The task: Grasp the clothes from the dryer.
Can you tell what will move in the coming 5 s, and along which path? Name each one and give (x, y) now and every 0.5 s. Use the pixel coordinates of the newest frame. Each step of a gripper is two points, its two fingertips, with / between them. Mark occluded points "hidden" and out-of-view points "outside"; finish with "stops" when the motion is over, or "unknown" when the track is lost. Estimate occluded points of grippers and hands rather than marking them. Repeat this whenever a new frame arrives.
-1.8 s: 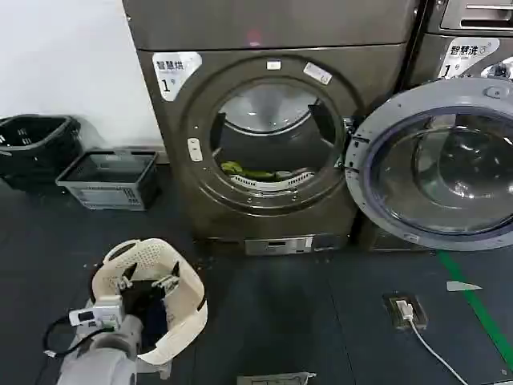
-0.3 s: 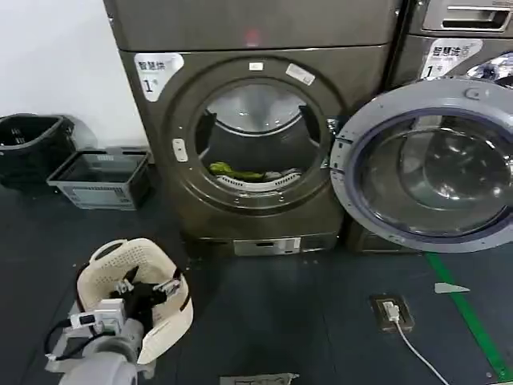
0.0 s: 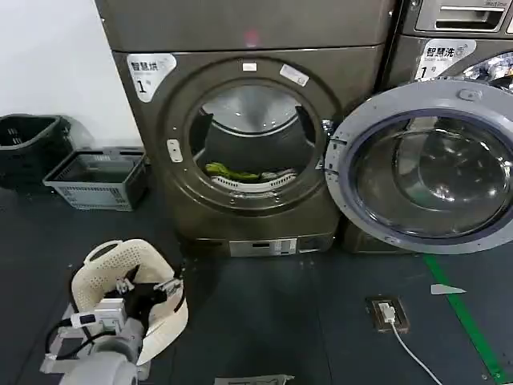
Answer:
yellow-green cloth: (229, 172) (220, 172) (210, 172) (201, 173) (194, 174) (188, 175) (182, 175) (178, 181) (174, 190) (171, 199) (171, 207)

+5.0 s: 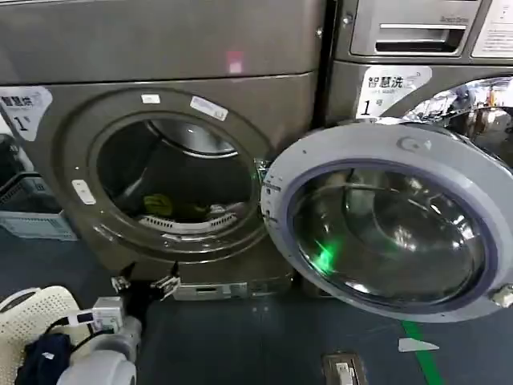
yellow-green cloth: (171, 207) (165, 220) (160, 234) (155, 249) (153, 260) (154, 265) stops
robot's left gripper: (141, 275)/(175, 274) (140, 275)/(174, 274) (142, 274)/(175, 274) (143, 275)/(176, 274) (140, 273)/(173, 273) (142, 257)/(171, 267) (158, 248)/(170, 271) (170, 251)/(167, 278) (181, 257)/(175, 284) (188, 266)/(182, 291) (190, 282)/(189, 284)

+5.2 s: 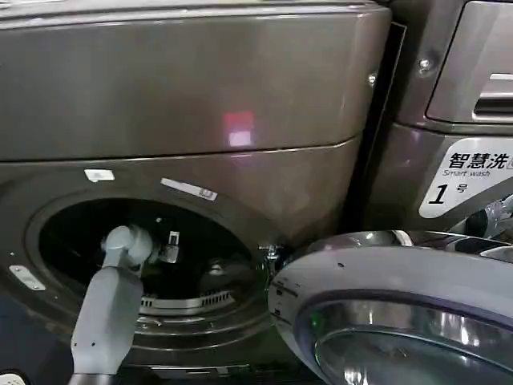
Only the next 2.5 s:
yellow-green cloth: (154, 265) (158, 263) (182, 245) (195, 234) (191, 231) (189, 229)
robot's left gripper: (193, 284)/(193, 284) (201, 287)/(201, 287) (207, 263)/(207, 263) (207, 211)/(207, 211) (188, 176)/(188, 176) (175, 175)/(175, 175)

